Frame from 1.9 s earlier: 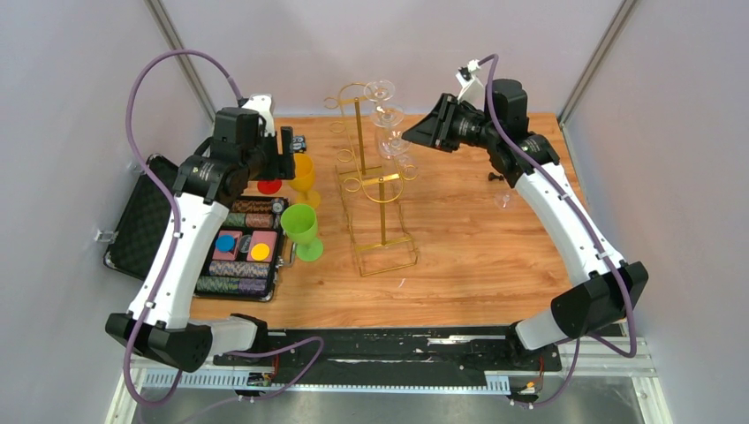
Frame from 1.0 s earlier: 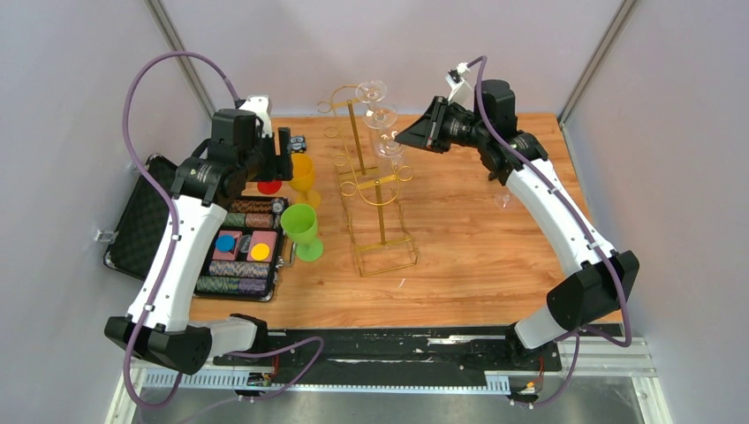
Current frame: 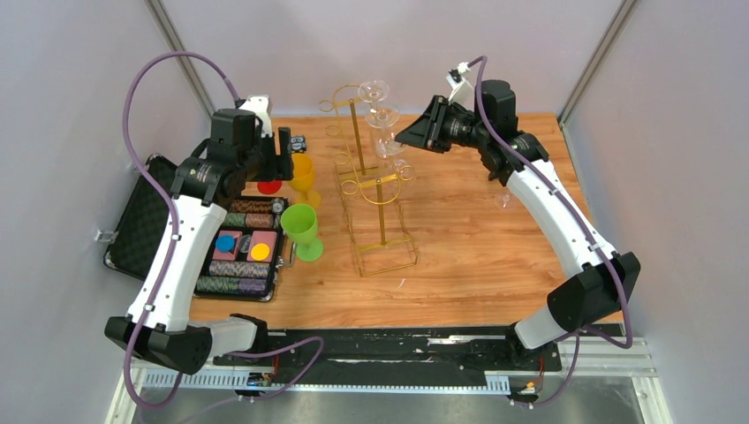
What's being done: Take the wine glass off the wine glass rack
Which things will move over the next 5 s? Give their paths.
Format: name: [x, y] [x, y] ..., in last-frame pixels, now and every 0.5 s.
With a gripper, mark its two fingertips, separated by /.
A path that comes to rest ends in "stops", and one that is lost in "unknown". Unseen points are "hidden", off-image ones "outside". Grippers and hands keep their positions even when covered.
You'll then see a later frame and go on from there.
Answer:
robot's left gripper: [260, 165]/[291, 165] [260, 165]/[292, 165] [260, 165]/[292, 165] [260, 165]/[292, 165] [260, 165]/[292, 165] [260, 165]/[292, 165] [268, 165]/[299, 166] [288, 156]/[316, 156] [302, 151]/[329, 151] [314, 144]/[341, 146] [313, 144]/[341, 146]

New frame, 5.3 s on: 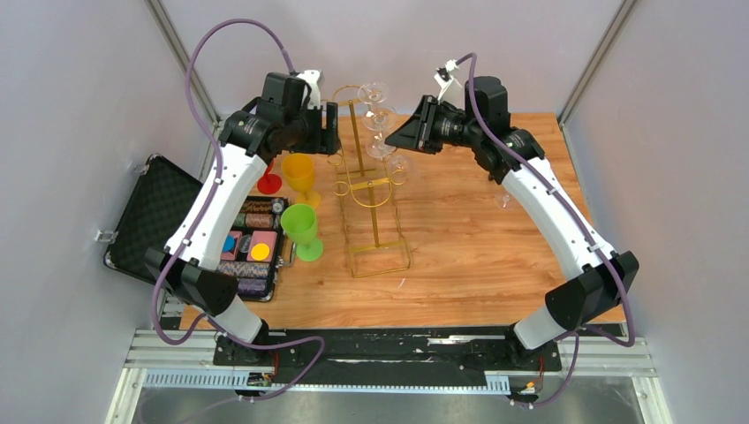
clear wine glass: [387, 157] [384, 155] [390, 153] [397, 151] [415, 154] [428, 175] [434, 203] [408, 253] [372, 280] [347, 253] [323, 238]
robot's left gripper: [313, 144]/[340, 146] [311, 144]/[339, 146] [312, 144]/[340, 146] [308, 142]/[338, 144] [307, 142]/[338, 145] [293, 149]/[328, 153] [292, 186]/[326, 192] [306, 229]/[333, 230] [318, 246]/[337, 245] [317, 253]/[333, 253] [316, 259]/[332, 257]
robot's right gripper: [386, 140]/[389, 141] [386, 140]/[387, 141] [394, 135]/[394, 135] [405, 131]/[406, 132] [417, 135]/[418, 136] [438, 151]/[438, 152] [443, 199]/[444, 199] [415, 268]/[415, 267] [386, 307]/[386, 305] [358, 293]/[358, 291] [328, 284]/[329, 282]

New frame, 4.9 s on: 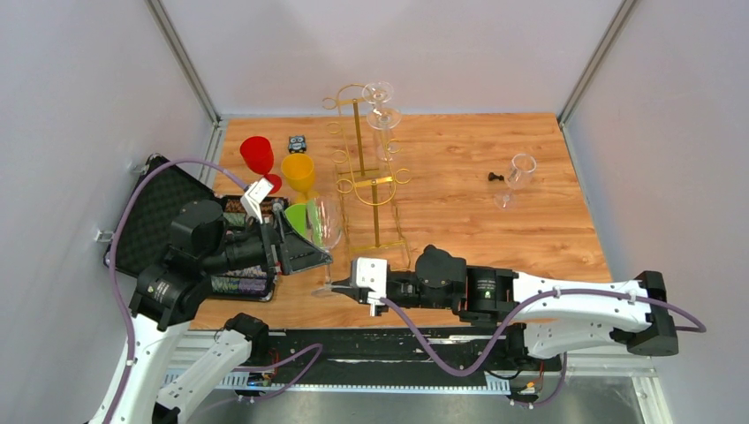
clear wine glass: [325, 240] [313, 229] [305, 229] [311, 229] [312, 236] [314, 244] [321, 256] [327, 267] [328, 268] [325, 273] [337, 278]
robot's left gripper: [316, 258]/[332, 256] [313, 260]/[329, 256] [315, 256]/[321, 255] [320, 255]/[320, 255] [319, 262]/[319, 262] [316, 271]/[316, 271] [318, 286]/[318, 286] [319, 297]/[319, 297] stops
robot's right gripper: [332, 289]/[332, 287] [319, 279]/[319, 277] [312, 283]/[312, 280] [313, 283]/[313, 277] [331, 281]/[337, 249] [353, 245]/[359, 212] [365, 252]/[364, 222] [362, 262]/[355, 236] [358, 269]/[350, 253] [353, 268]/[350, 262] [350, 269]/[349, 268]

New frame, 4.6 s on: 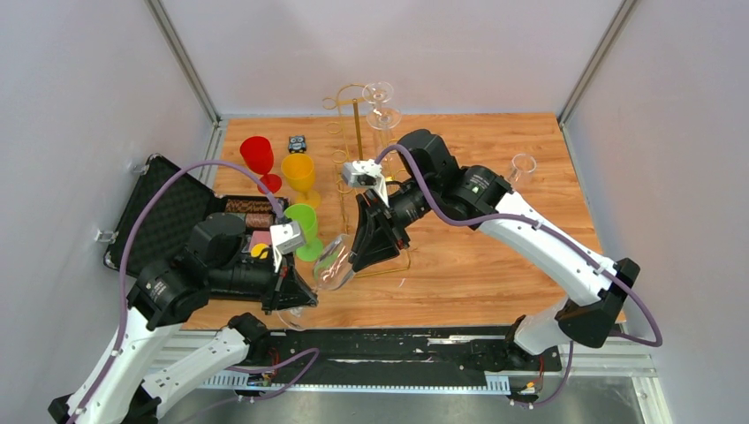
clear wine glass: [324, 274] [340, 278] [355, 282] [376, 280] [427, 251] [478, 221] [508, 214] [516, 213] stops
robot's left gripper: [318, 300]/[318, 300] [316, 296]/[317, 302] [309, 277]/[320, 304] [303, 269]/[319, 298] [299, 269]/[316, 299] [297, 272]/[313, 304] [297, 275]/[310, 309] [296, 275]/[310, 308] [300, 271]/[316, 302] [301, 259]/[321, 286] [292, 250]/[318, 272]
robot's right gripper: [353, 268]/[350, 262] [350, 270]/[349, 268] [355, 278]/[354, 276] [395, 276]/[395, 275] [440, 236]/[442, 236] [480, 210]/[481, 210] [509, 203]/[511, 204] [512, 198]/[515, 199] [521, 175]/[539, 180] [503, 129]/[525, 133] [440, 112]/[455, 116]

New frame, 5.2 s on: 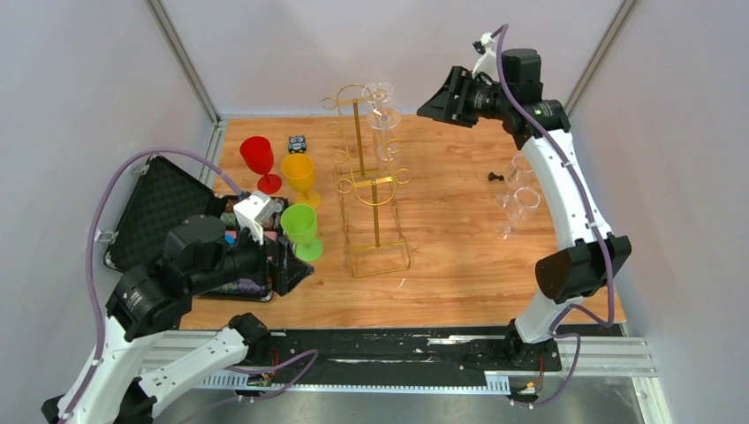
robot's left gripper: [286, 248]/[314, 267] [277, 247]/[307, 261] [274, 248]/[304, 262] [273, 249]/[302, 262] [264, 227]/[298, 235] [284, 187]/[306, 189] [296, 160]/[299, 160] [321, 149]/[321, 149] [335, 144]/[335, 144] stops
robot's right gripper: [421, 111]/[435, 115] [396, 105]/[407, 110] [389, 103]/[397, 109] [385, 102]/[392, 109] [384, 104]/[390, 111] [384, 106]/[390, 112] [383, 112]/[391, 119] [385, 110]/[392, 117] [386, 108]/[392, 115] [385, 103]/[391, 110] [382, 104]/[387, 110]

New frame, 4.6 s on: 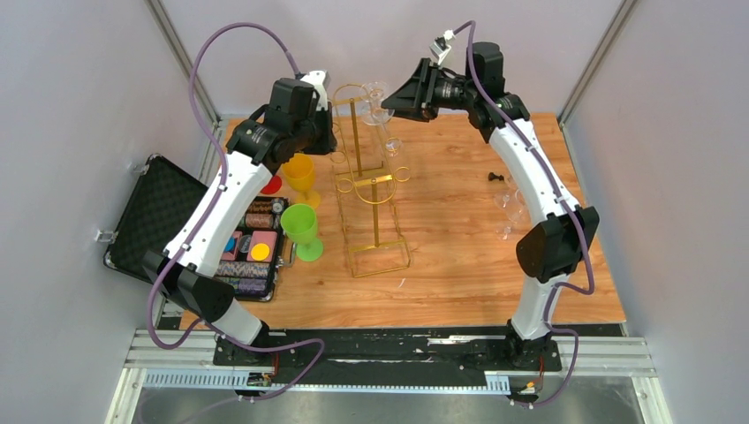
clear champagne flute: [383, 129] [381, 129] [380, 129] [382, 127] [391, 123] [403, 121] [419, 144] [436, 170] [437, 172] [401, 159] [360, 144]
robot's left gripper: [337, 143]/[337, 143] [336, 143]/[336, 143] [335, 144]/[335, 144] [334, 144]/[334, 144] [333, 142]/[333, 142] [329, 140]/[329, 140] [302, 149]/[328, 151] [298, 172]/[327, 179] [318, 184]/[340, 192] [329, 179]/[347, 186] [334, 178]/[350, 184]
robot's right gripper: [383, 104]/[389, 110] [381, 104]/[385, 109] [379, 108]/[380, 108] [382, 105]/[382, 106] [398, 95]/[398, 96] [407, 97]/[408, 98] [431, 113]/[431, 113] [444, 154]/[444, 154] [435, 189]/[435, 188] [395, 207]/[396, 205] [356, 204]/[356, 202]

